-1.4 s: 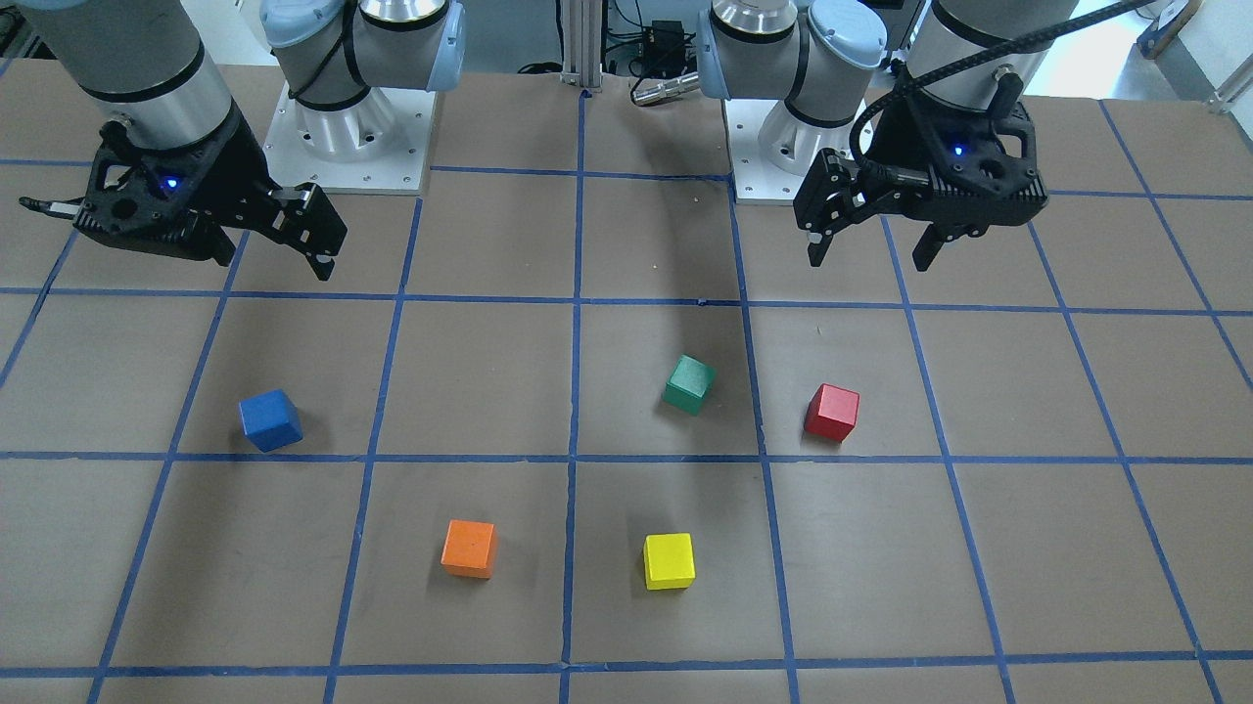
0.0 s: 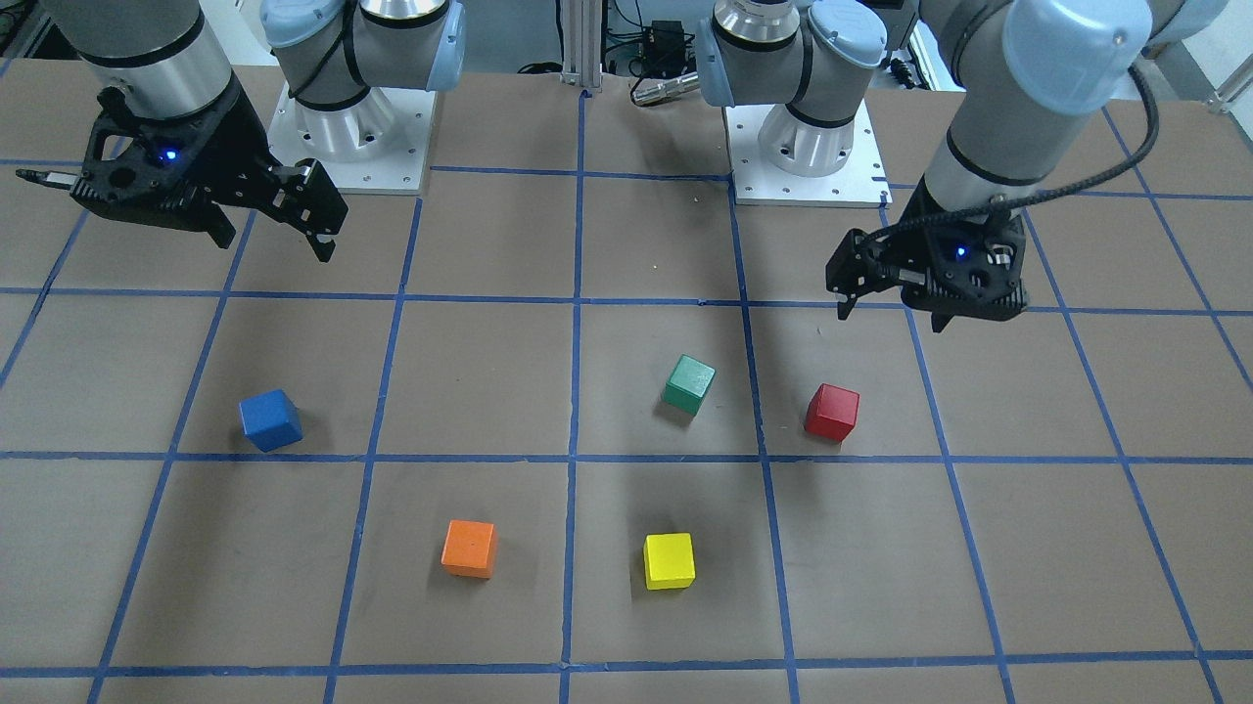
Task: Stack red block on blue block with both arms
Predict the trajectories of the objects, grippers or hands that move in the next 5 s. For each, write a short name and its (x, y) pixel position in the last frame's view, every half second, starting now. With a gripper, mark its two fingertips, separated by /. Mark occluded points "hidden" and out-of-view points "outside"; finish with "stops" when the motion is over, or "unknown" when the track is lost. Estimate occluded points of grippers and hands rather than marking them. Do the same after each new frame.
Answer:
red block: (832, 411) (832, 411) (832, 411) (818, 415) (789, 425) (747, 433) (663, 436) (580, 439) (558, 440) stops
robot's left gripper: (927, 324)/(842, 313) (904, 398)/(830, 380) (880, 425)/(815, 402) (864, 431)/(808, 412) (851, 429)/(812, 421) (748, 444)/(704, 442) (603, 435)/(559, 434) (581, 436)/(539, 435) (576, 449)/(535, 448) (600, 444)/(524, 441) (737, 403)/(652, 390)
robot's right gripper: (326, 256)/(235, 243) (325, 250)/(233, 237) (324, 249)/(232, 235) (313, 248)/(220, 233) (312, 248)/(218, 232) (311, 248)/(217, 232) (310, 248)/(216, 232) (307, 249)/(213, 232) (308, 249)/(214, 232) (309, 258)/(216, 241) (316, 280)/(225, 263)

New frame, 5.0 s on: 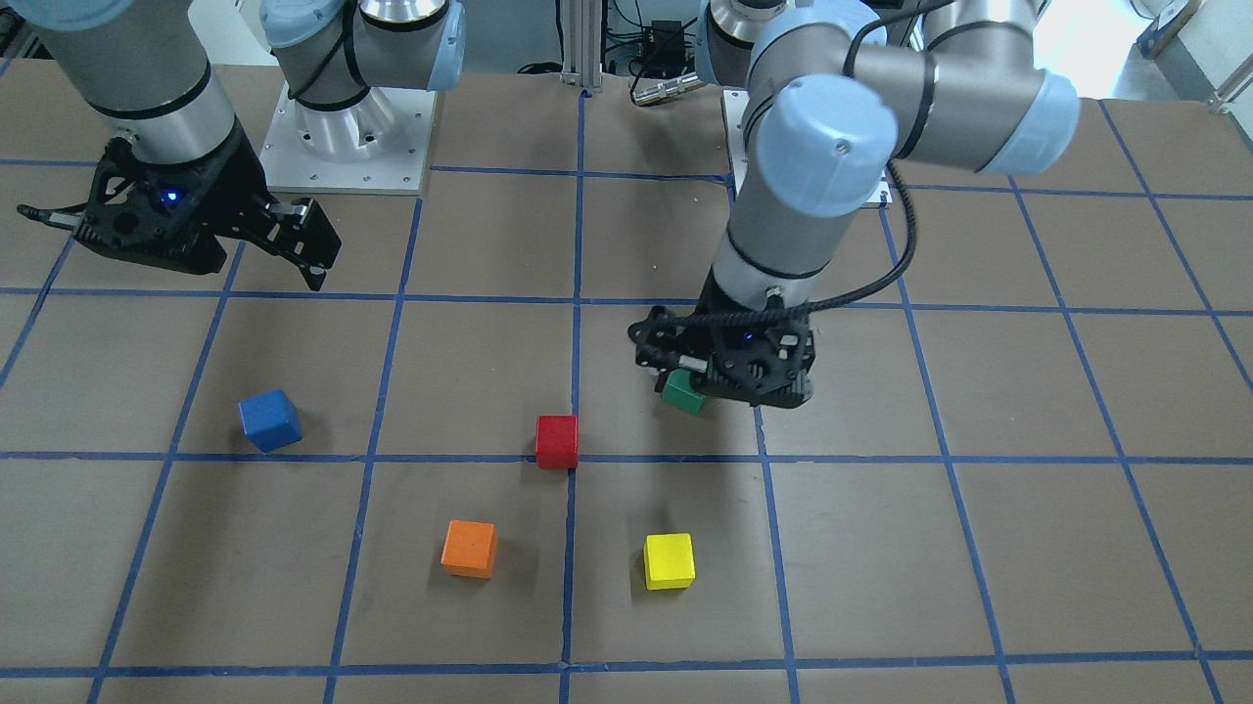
red block: (558, 440) (558, 440) (558, 440) (558, 440) (558, 440) (558, 440) (558, 440) (533, 426) (449, 380) (365, 361) (280, 361)
robot's left gripper: (747, 398)/(661, 385) (870, 305)/(775, 294) (889, 277)/(793, 267) stops
robot's right gripper: (317, 283)/(226, 266) (368, 333)/(278, 320) (458, 367)/(373, 359) (536, 398)/(458, 394) (574, 417)/(500, 414) (595, 431)/(525, 426) (592, 433)/(527, 428) (576, 428)/(535, 425) (501, 382)/(456, 377) (362, 330)/(312, 325) (282, 330)/(228, 330)

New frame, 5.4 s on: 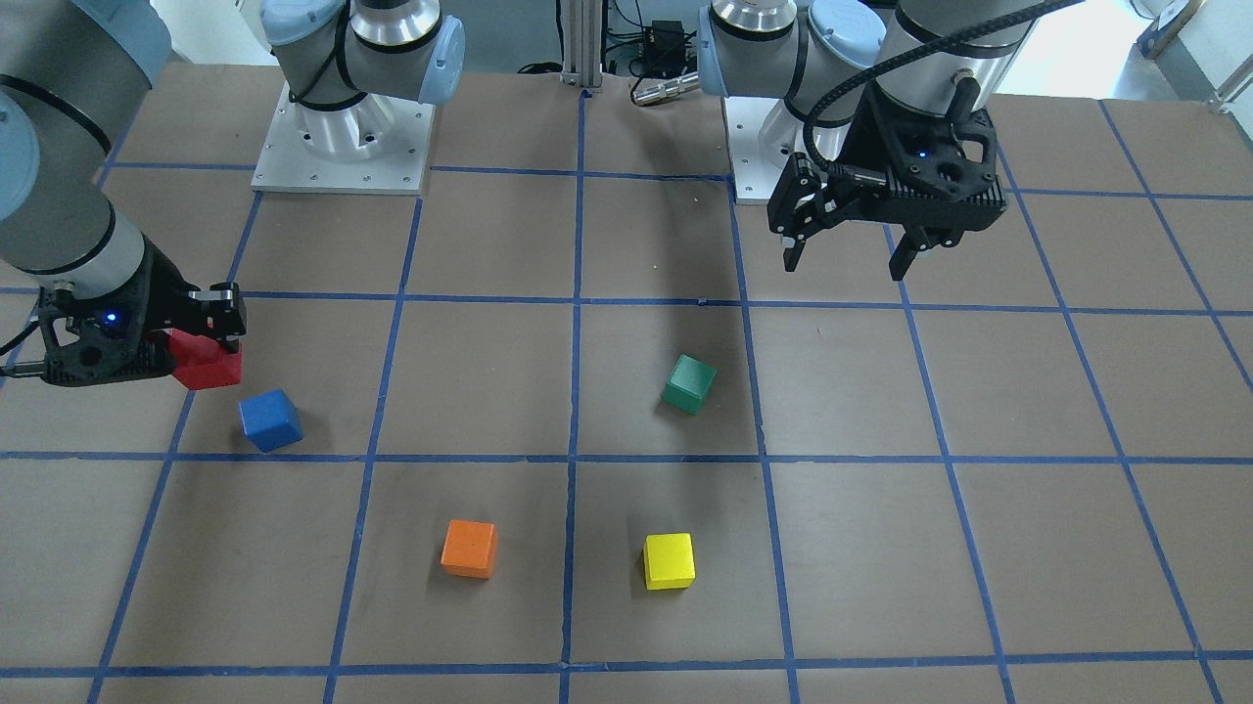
red block: (204, 360) (215, 371) (225, 383) (231, 393) (232, 401) (233, 409) (238, 407) (243, 405) stops
robot's right gripper: (234, 344)/(181, 350) (241, 360)/(191, 366) (255, 368)/(207, 375) (259, 379)/(211, 386) (257, 386)/(209, 393) (258, 395)/(210, 402) (262, 394)/(216, 401) (265, 393)/(218, 401) (270, 389)/(225, 397) (280, 385)/(211, 396) (260, 384)/(176, 397)

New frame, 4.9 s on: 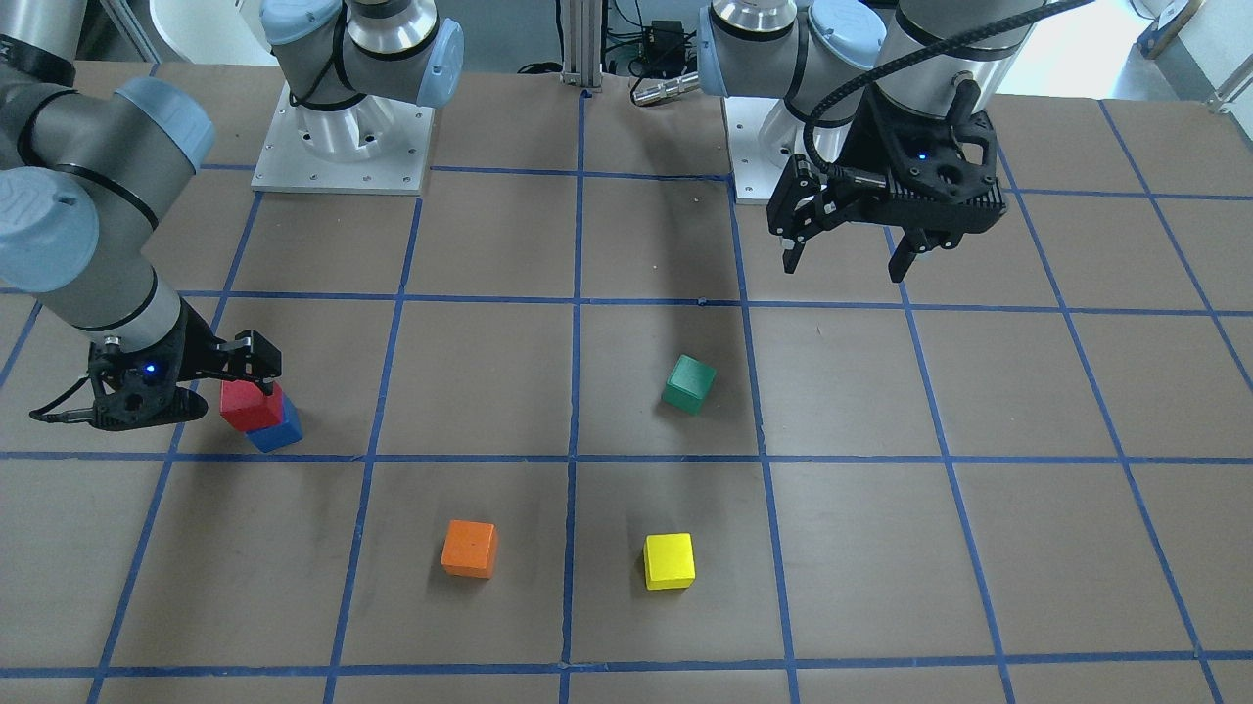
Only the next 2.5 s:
robot's right gripper: (268, 387)/(186, 400) (228, 331)/(136, 337) (244, 249)/(151, 237) (314, 240)/(221, 227) (330, 237)/(237, 224) (335, 239)/(242, 227)

